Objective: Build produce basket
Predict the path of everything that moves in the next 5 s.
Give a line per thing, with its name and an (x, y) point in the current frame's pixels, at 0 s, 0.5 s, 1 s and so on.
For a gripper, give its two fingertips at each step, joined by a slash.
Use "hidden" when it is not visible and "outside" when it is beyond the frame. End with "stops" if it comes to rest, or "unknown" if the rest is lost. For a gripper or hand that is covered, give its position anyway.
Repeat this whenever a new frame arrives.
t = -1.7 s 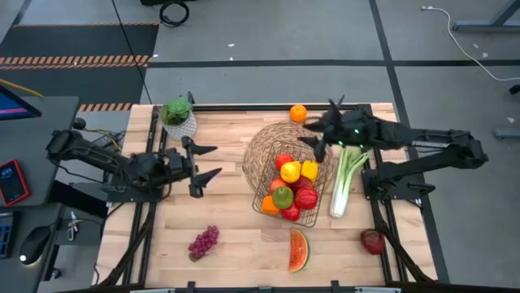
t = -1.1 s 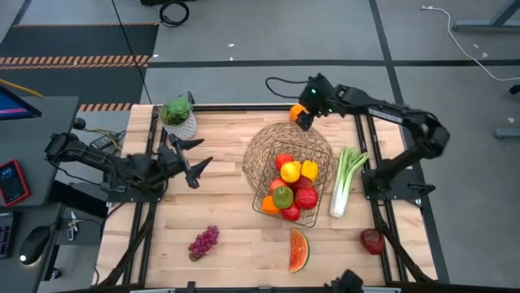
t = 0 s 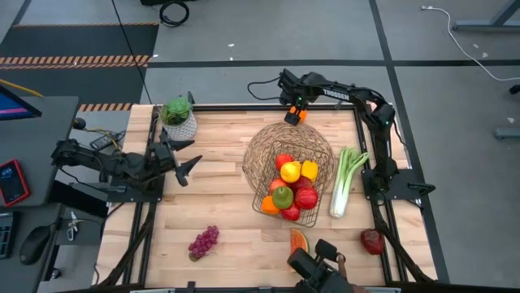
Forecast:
orange: (298, 113) (299, 115) (301, 116) (298, 116) (281, 112) (272, 122) (272, 151) (273, 180) (279, 179) (275, 168) (262, 162)
robot's right gripper: (292, 120)/(301, 106) (292, 123)/(300, 108) (295, 126)/(303, 112) (297, 126)/(304, 113) (287, 117)/(293, 103) (265, 134)/(268, 120) (266, 174)/(266, 157) (273, 190)/(274, 171) (278, 187)/(272, 165) (281, 174)/(266, 158) (271, 165)/(253, 153)

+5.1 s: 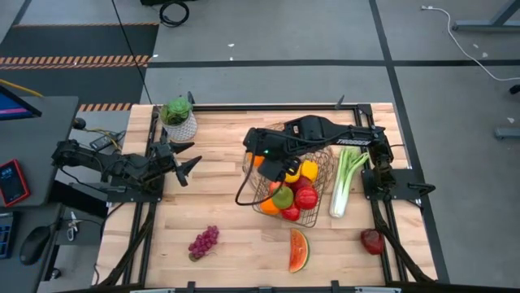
orange: (260, 160) (261, 162) (267, 163) (277, 162) (288, 159) (299, 162) (308, 164) (307, 165) (305, 164) (309, 164) (313, 164)
robot's right gripper: (269, 165)/(250, 152) (264, 175)/(254, 154) (262, 174)/(265, 155) (267, 170)/(284, 161) (276, 164)/(294, 158) (291, 160)/(310, 153) (308, 168)/(326, 160) (290, 169)/(304, 159) (296, 173)/(307, 160) (303, 175)/(311, 160) (307, 169)/(317, 151)

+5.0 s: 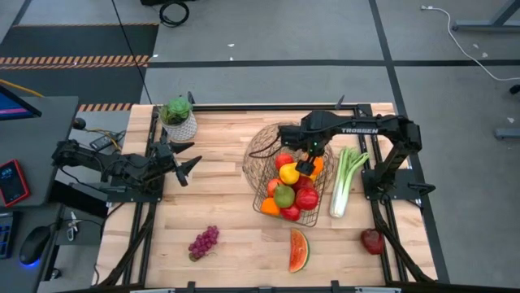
dark red apple: (372, 242) (372, 242) (372, 242) (372, 242) (372, 242) (372, 242) (372, 243) (368, 250) (351, 252) (343, 253) (341, 254)
robot's right gripper: (307, 169)/(317, 151) (310, 169)/(320, 150) (326, 201)/(334, 181) (351, 220)/(365, 202) (360, 239)/(371, 220) (366, 244)/(382, 229) (369, 252)/(381, 233) (365, 257)/(376, 239) (341, 259)/(353, 241) (334, 258)/(345, 241) (333, 261)/(344, 244)

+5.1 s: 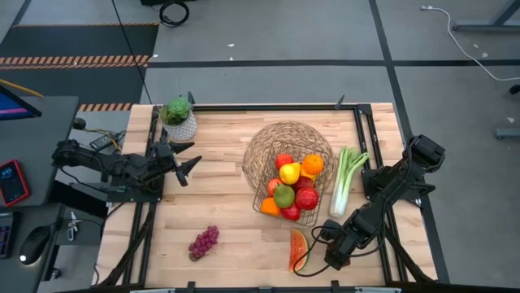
dark red apple: (341, 254) (345, 256) (343, 254) (340, 243) (327, 216) (313, 189) (306, 173) (304, 164) (303, 164) (302, 169) (304, 157)
robot's right gripper: (335, 261)/(345, 244) (339, 264)/(351, 247) (338, 260)/(349, 244) (338, 248)/(346, 235) (333, 224)/(338, 213) (314, 194)/(318, 183) (301, 179)/(306, 165) (301, 174)/(307, 154) (300, 170)/(301, 147) (308, 168)/(293, 151) (310, 155)/(291, 144)

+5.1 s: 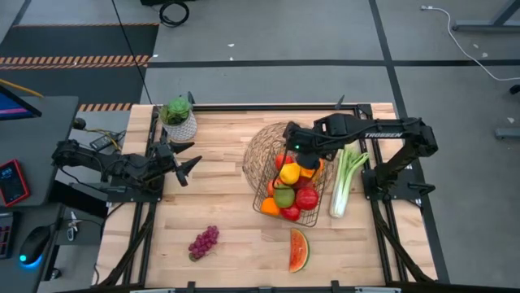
dark red apple: (305, 155) (306, 155) (304, 154) (300, 157) (291, 167) (282, 169) (286, 166) (294, 168) (302, 173) (298, 174) (297, 174)
robot's right gripper: (310, 150)/(292, 139) (311, 147)/(291, 142) (309, 148)/(291, 159) (305, 154)/(288, 164) (303, 177)/(283, 165) (282, 183)/(280, 161) (277, 177)/(285, 161) (295, 173)/(306, 157) (297, 184)/(307, 167) (293, 185)/(300, 167) (290, 184)/(299, 167)

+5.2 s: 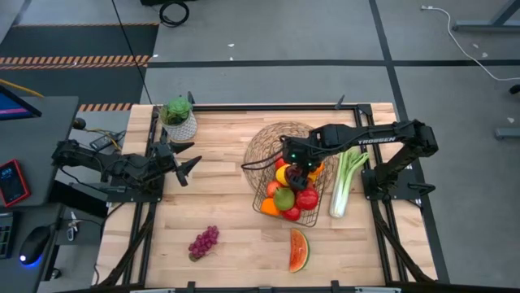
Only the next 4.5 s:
robot's left gripper: (195, 143)/(202, 156) (195, 143)/(202, 156) (195, 143)/(202, 156) (195, 143)/(202, 156) (195, 143)/(202, 156) (195, 143)/(202, 156) (195, 143)/(202, 156) (195, 143)/(202, 155) (193, 138)/(199, 149) (228, 152)/(233, 166)

